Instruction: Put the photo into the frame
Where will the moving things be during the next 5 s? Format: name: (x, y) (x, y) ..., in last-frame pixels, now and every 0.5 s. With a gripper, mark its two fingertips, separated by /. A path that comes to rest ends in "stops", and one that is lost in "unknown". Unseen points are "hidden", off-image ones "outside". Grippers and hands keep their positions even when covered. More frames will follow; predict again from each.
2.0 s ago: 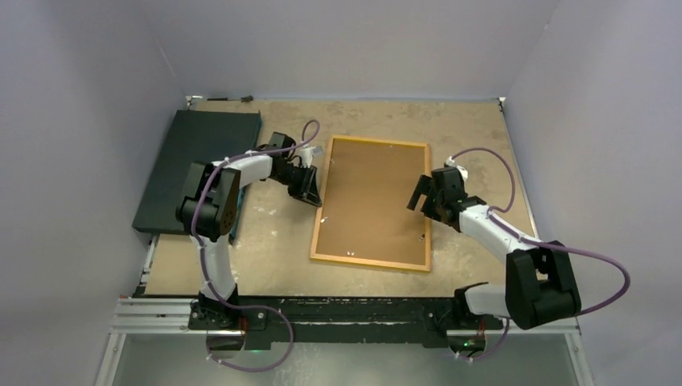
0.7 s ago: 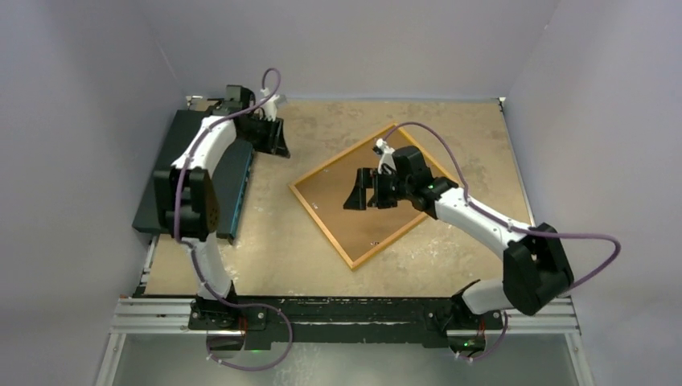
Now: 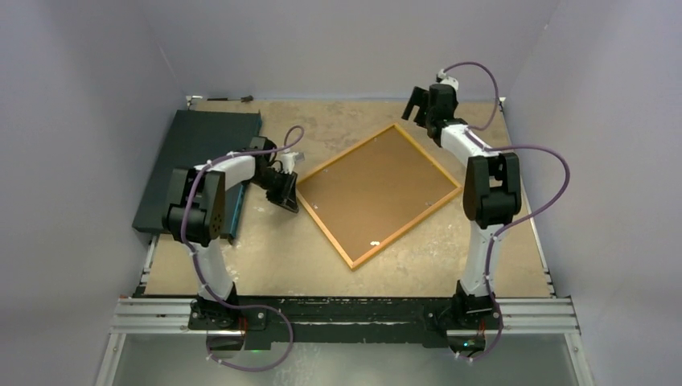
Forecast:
yellow picture frame with photo: (375, 192) (378, 196) (383, 203) (387, 208) stops
robot's left gripper: (296, 209)/(298, 210) (301, 202)/(303, 202) (305, 199)/(306, 199) (298, 194)/(301, 195) (309, 189)/(313, 189) (312, 191)/(313, 191) (312, 191)/(313, 191) (312, 191)/(313, 191) (312, 191)/(313, 191) (312, 191)/(313, 191) (303, 180)/(309, 180)
robot's right gripper: (407, 112)/(432, 120) (420, 139)/(441, 152) (430, 175)/(451, 192) (387, 148)/(411, 158) (332, 171)/(351, 172) (318, 193)/(335, 191) (310, 196)/(325, 193) (307, 200)/(321, 197) (305, 200)/(318, 196) (305, 201)/(317, 196) (311, 190)/(328, 179)

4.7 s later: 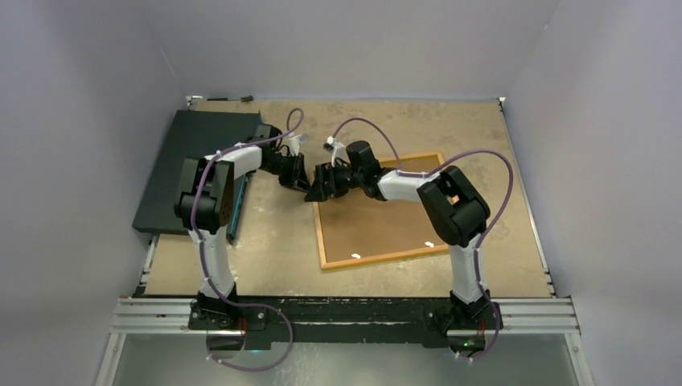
yellow picture frame with photo: (387, 208) (387, 208) (387, 208) (387, 208) (385, 207) (375, 205) (363, 203) stops
robot's left gripper: (312, 190)/(312, 190) (295, 171)/(302, 172) (275, 161)/(282, 162) (267, 160)/(274, 160) (263, 161)/(270, 160) (254, 162)/(261, 163) (252, 163)/(260, 164) (252, 163)/(261, 166) stops
robot's right gripper: (305, 198)/(320, 193) (318, 224)/(332, 206) (330, 283)/(333, 261) (333, 267)/(335, 252) (330, 262)/(331, 258) (308, 249)/(308, 245) (291, 236)/(294, 223) (318, 241)/(322, 227) (323, 247)/(326, 237) (324, 242)/(327, 234) (326, 249)/(329, 237)

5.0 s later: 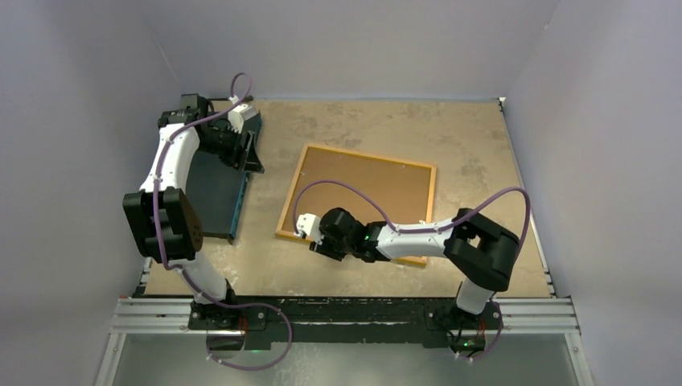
yellow picture frame with photo: (361, 203) (361, 202) (361, 202) (360, 197) (359, 194) (358, 191) (357, 187) (356, 180) (354, 179) (351, 179) (343, 174)
robot's left gripper: (253, 164)/(264, 169) (250, 162)/(264, 171) (254, 198)/(261, 222) (265, 206)/(263, 233) (279, 205)/(274, 225) (293, 197)/(288, 211) (291, 192)/(290, 197) (292, 183)/(291, 188) (289, 179)/(289, 185) (288, 177)/(288, 183) (286, 169)/(286, 183)
robot's right gripper: (326, 249)/(330, 236) (325, 240)/(326, 237) (326, 239)/(326, 239) (322, 228)/(322, 227) (318, 222)/(318, 221) (316, 216)/(316, 215) (313, 206)/(315, 202) (325, 191)/(337, 167) (328, 219)/(336, 184) (335, 204)/(342, 177) (336, 191)/(338, 184)

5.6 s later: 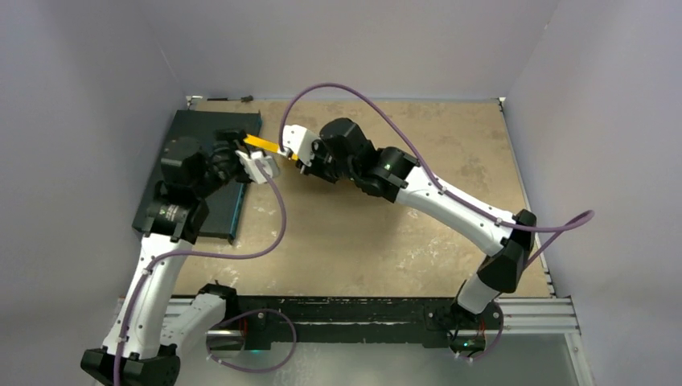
yellow picture frame with photo: (330, 164) (335, 158) (357, 155) (357, 192) (360, 199) (360, 207) stops
robot's left gripper: (249, 126)/(262, 152) (247, 116)/(263, 143) (253, 126)/(266, 149) (260, 153)/(269, 171) (264, 169)/(271, 185) (266, 174)/(273, 189) (280, 187)/(287, 200) (246, 164)/(267, 175) (235, 182)/(260, 187) stops
robot's right gripper: (312, 165)/(314, 158) (320, 118)/(323, 113) (377, 111)/(381, 109) (386, 158)/(389, 158) (392, 166)/(397, 166) (398, 165)/(417, 170) (389, 154)/(409, 159) (428, 153)/(454, 166) (461, 153)/(487, 169) (455, 168)/(482, 180) (446, 168)/(476, 176)

